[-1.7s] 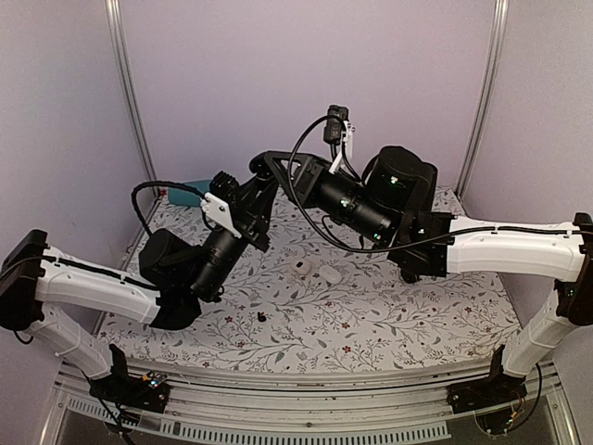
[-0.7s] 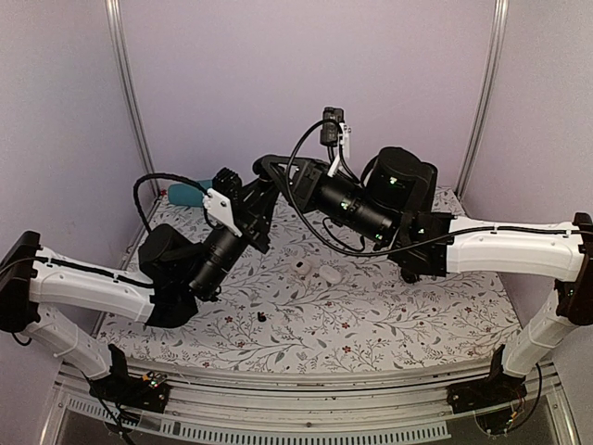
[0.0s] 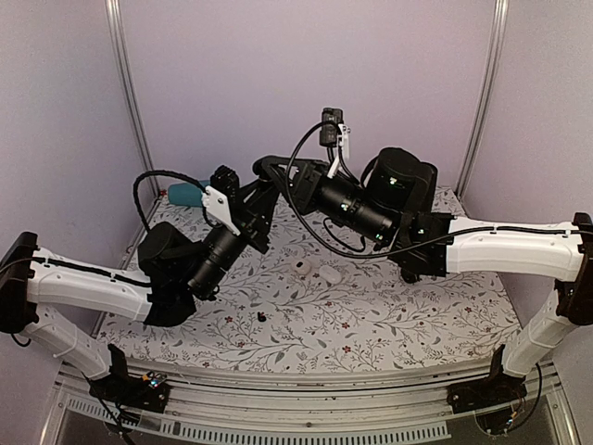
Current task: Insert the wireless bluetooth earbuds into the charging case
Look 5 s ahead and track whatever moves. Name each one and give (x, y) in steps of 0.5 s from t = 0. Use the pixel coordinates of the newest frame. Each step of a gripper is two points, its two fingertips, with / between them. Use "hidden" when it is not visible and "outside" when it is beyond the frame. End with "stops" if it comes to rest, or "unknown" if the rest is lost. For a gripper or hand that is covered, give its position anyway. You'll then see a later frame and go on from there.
black charging case: (268, 172) (265, 169) (261, 165) (258, 161) (262, 165) (269, 175) (274, 181) (261, 187) (237, 188) (212, 182) (206, 182)
robot's left gripper: (267, 179)/(276, 183) (267, 179)/(276, 183) (260, 173)/(269, 177) (260, 172)/(268, 176) (256, 167)/(263, 172) (270, 184)/(276, 189) (275, 191)/(279, 197) (266, 190)/(270, 196) (239, 201)/(240, 207) (210, 192)/(212, 197) (207, 190)/(209, 195)
robot's right gripper: (264, 164)/(268, 164) (264, 166)/(268, 165) (260, 170)/(268, 169) (260, 178)/(271, 176) (277, 180)/(288, 176) (274, 167)/(279, 165) (273, 184)/(276, 182) (283, 179)/(290, 174) (303, 200)/(313, 194) (279, 282)/(289, 276) (262, 311)/(273, 306)

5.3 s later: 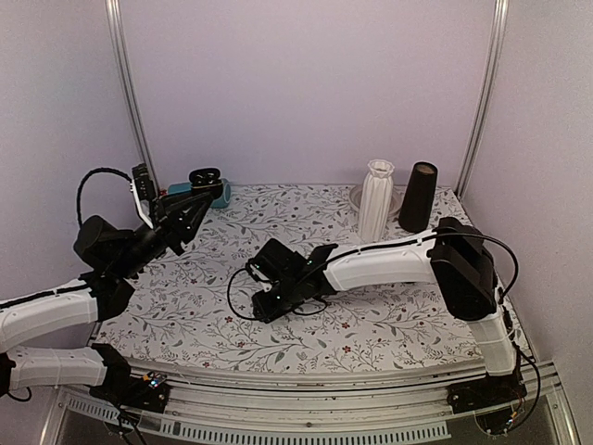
black earbud: (261, 317) hidden hidden (294, 325) hidden (293, 333) (295, 328) (294, 315) stops
robot's right gripper: (256, 315)/(269, 309) (258, 317)/(267, 311) (282, 324)/(287, 319) (308, 328)/(322, 314) (301, 327)/(318, 320) (290, 332)/(295, 332) (296, 329)/(300, 329) (299, 313)/(304, 313) (295, 303)/(307, 300) (290, 307)/(302, 302) (287, 309)/(299, 303)

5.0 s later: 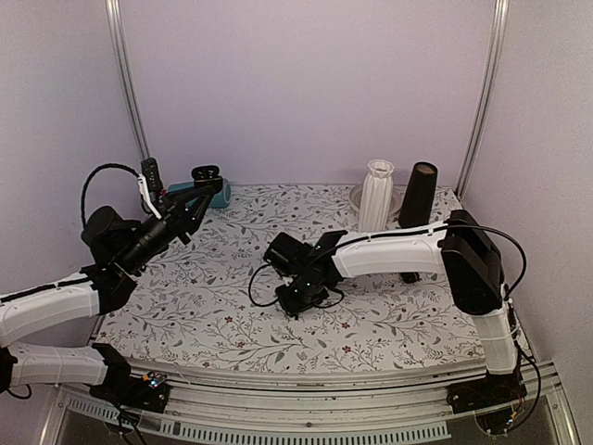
black charging case: (207, 178) (206, 177) (205, 177) (205, 177) (208, 179) (219, 185) (239, 198) (260, 206) (277, 207) (278, 198) (280, 199)
black earbud: (294, 314) (292, 316) hidden hidden hidden hidden hidden hidden (292, 183) (290, 187) (288, 188)
robot's left gripper: (208, 187)/(212, 189) (207, 186)/(210, 188) (206, 185)/(210, 188) (206, 185)/(210, 188) (207, 186)/(211, 188) (219, 193)/(223, 195) (242, 207)/(246, 210) (260, 215)/(264, 220) (277, 215)/(281, 220) (279, 207)/(283, 213) (280, 208)/(284, 213)
robot's right gripper: (286, 310)/(299, 304) (287, 314)/(299, 308) (287, 315)/(298, 310) (289, 314)/(296, 310) (291, 312)/(296, 309) (301, 292)/(306, 290) (301, 234)/(307, 232) (305, 184)/(311, 183) (293, 180)/(299, 179) (291, 183)/(297, 182) (288, 187)/(294, 186)

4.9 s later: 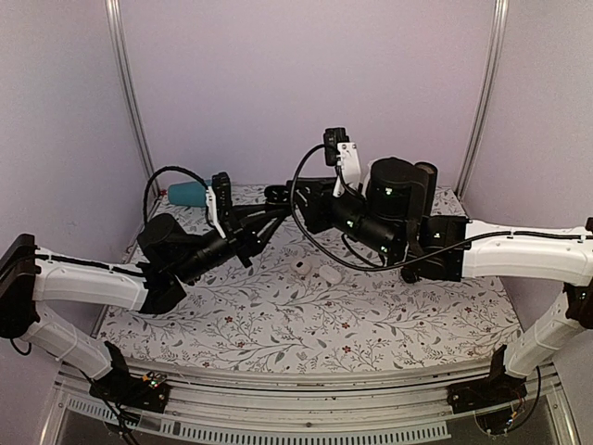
robot's right gripper: (288, 186)/(294, 185) (287, 192)/(293, 191) (289, 191)/(295, 189) (291, 190)/(297, 189) (292, 191)/(298, 190) (288, 192)/(294, 191) (284, 189)/(290, 187) (283, 188)/(289, 186) (283, 188)/(288, 187) (282, 188)/(289, 187) (278, 194)/(286, 192)

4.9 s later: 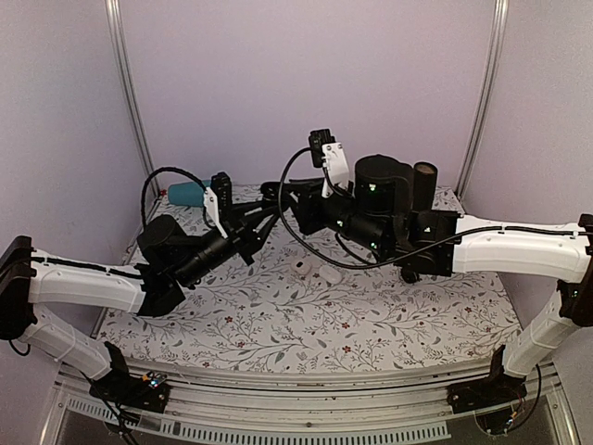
black charging case: (274, 195) (271, 191) (267, 186) (266, 183) (268, 189) (276, 205) (278, 215) (279, 216) (267, 207) (258, 212) (253, 231)
black earbud: hidden hidden hidden (271, 184) (273, 190) (281, 207) hidden hidden hidden hidden hidden
robot's left gripper: (273, 202)/(279, 207) (273, 201)/(279, 206) (268, 194)/(274, 199) (268, 193)/(274, 198) (266, 196)/(270, 203) (275, 215)/(276, 222) (277, 220)/(278, 227) (279, 220)/(279, 226) (265, 207)/(268, 210) (254, 214)/(258, 215) (252, 236)/(256, 235)
robot's right gripper: (279, 190)/(287, 188) (276, 195)/(285, 192) (268, 211)/(279, 207) (276, 201)/(292, 195) (291, 189)/(315, 178) (297, 200)/(302, 192) (297, 216)/(285, 210) (297, 213)/(286, 207) (305, 198)/(308, 191) (317, 198)/(338, 196) (326, 195)/(350, 195)

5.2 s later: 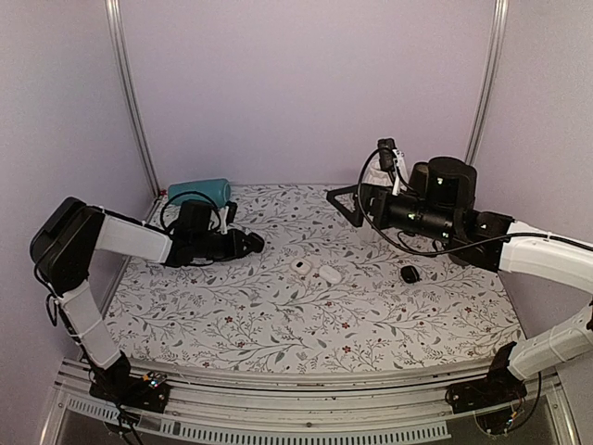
black charging case: (254, 242) (252, 254) (252, 262) (253, 267) stops
robot's left gripper: (252, 247)/(257, 245) (250, 260)/(254, 259) (248, 264)/(253, 263) (241, 265)/(255, 261) (230, 251)/(254, 245) (218, 230)/(243, 226) (200, 215)/(226, 214) (179, 211)/(208, 212) (140, 225)/(173, 223) (132, 241)/(165, 241) (136, 247)/(168, 250)
robot's right gripper: (328, 196)/(353, 196) (329, 198)/(353, 199) (329, 199)/(353, 200) (329, 200)/(353, 201) (329, 200)/(354, 201) (343, 197)/(373, 201) (408, 209)/(440, 214) (454, 238)/(485, 242) (454, 228)/(486, 229) stops

